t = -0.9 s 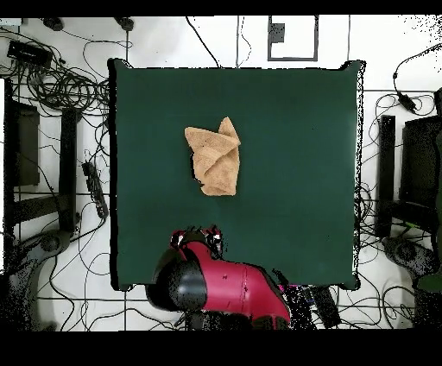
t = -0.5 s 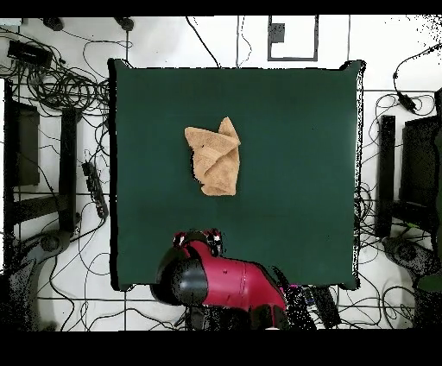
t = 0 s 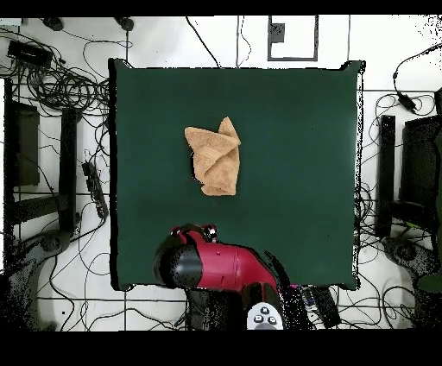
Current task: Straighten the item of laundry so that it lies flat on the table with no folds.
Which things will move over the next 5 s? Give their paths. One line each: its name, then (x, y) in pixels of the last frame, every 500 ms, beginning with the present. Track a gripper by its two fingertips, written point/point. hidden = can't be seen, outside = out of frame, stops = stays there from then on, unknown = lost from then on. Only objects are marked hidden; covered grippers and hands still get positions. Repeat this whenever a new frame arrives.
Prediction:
gripper: (195, 228)/(209, 228) (195, 211)/(209, 210) (197, 197)/(212, 196) (201, 189)/(216, 188) (200, 168)/(214, 166) (201, 148)/(216, 147) (212, 115)/(228, 114) (217, 124)/(233, 127) (226, 141)/(241, 145) (239, 143)/(254, 147) (222, 146)/(236, 151)

